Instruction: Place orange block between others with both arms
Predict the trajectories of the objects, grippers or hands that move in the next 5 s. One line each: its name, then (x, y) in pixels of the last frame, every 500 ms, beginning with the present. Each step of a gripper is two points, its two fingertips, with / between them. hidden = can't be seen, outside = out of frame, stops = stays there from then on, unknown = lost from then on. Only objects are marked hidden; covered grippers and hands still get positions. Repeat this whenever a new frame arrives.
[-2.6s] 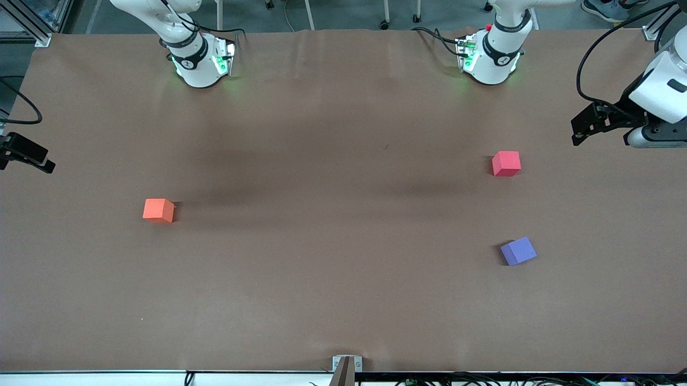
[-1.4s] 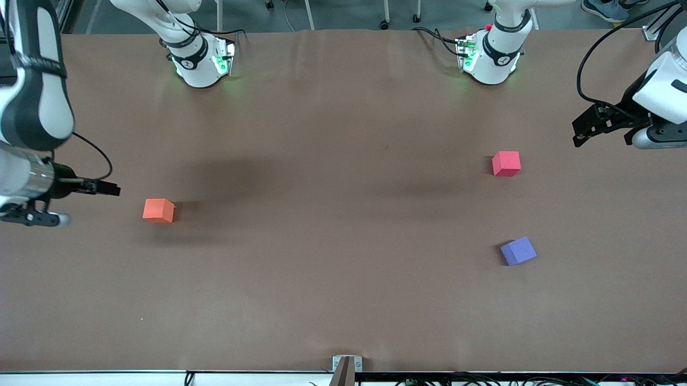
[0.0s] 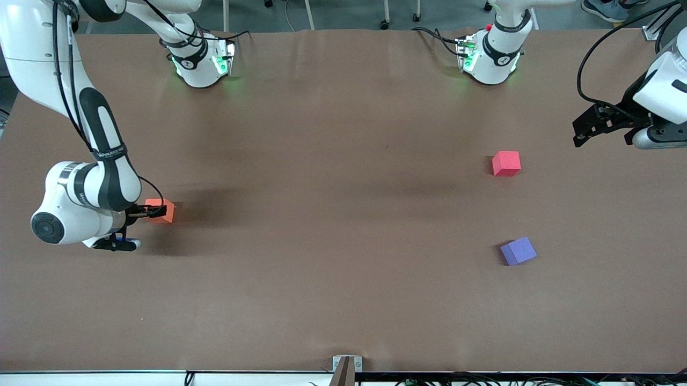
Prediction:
orange block: (159, 210) (184, 214) (210, 217) (243, 218) (290, 213) (333, 208) stops
robot's left gripper: (577, 144)/(624, 142) (577, 144)/(624, 142) (577, 144)/(624, 142) (577, 144)/(624, 142) (578, 144)/(625, 142) (578, 144)/(625, 142) (576, 145)/(623, 143) (540, 154)/(583, 151) (442, 187)/(479, 180) (341, 207)/(373, 199) (321, 210)/(350, 205)
robot's right gripper: (136, 206)/(163, 207) (146, 206)/(165, 207) (154, 219)/(172, 217) (238, 221)/(254, 210) (298, 224)/(303, 207) (326, 214)/(327, 197) (328, 222)/(330, 195) (267, 239)/(279, 208) (142, 261)/(170, 233) (112, 245)/(149, 238) (39, 213)/(81, 218)

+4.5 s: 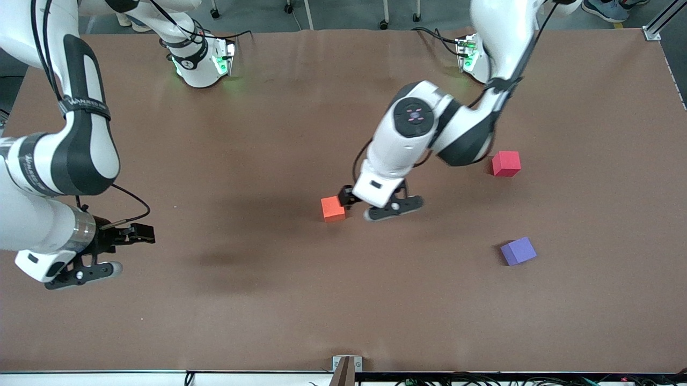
orange block: (333, 208) (333, 208) (333, 209) (334, 210) (371, 215) (412, 219) (456, 220) (512, 208) (517, 208) (509, 206) (509, 206)
robot's left gripper: (346, 207)/(378, 199) (320, 210)/(350, 205) (319, 208)/(347, 203) (322, 213)/(349, 209) (327, 220)/(345, 216) (392, 238)/(411, 231) (449, 223)/(469, 218) (504, 213)/(525, 211) (509, 213)/(527, 212) (502, 212)/(520, 211) (499, 212)/(521, 211)
robot's right gripper: (114, 247)/(150, 238) (45, 215)/(86, 219) outside/(29, 187) (3, 180)/(44, 188) (7, 175)/(46, 183) (5, 163)/(47, 170) outside/(44, 170) (3, 163)/(48, 167) outside/(41, 166) stops

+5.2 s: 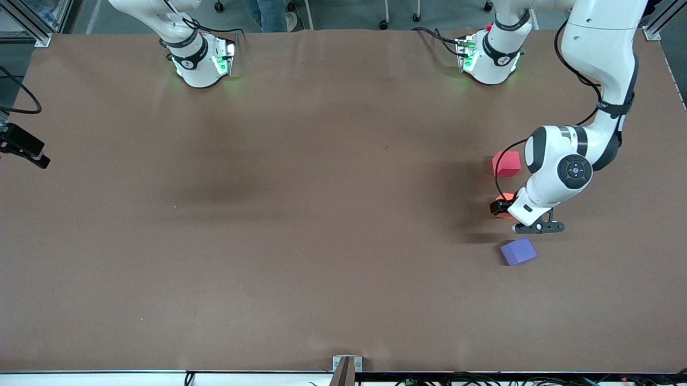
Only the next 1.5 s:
robot's left gripper: (496, 213)/(524, 212) (512, 210)/(543, 209) (536, 205)/(573, 201) (567, 174)/(611, 172)
robot's right gripper: outside/(45, 164) outside/(45, 163) (3, 161)/(49, 163) (13, 154)/(58, 156)

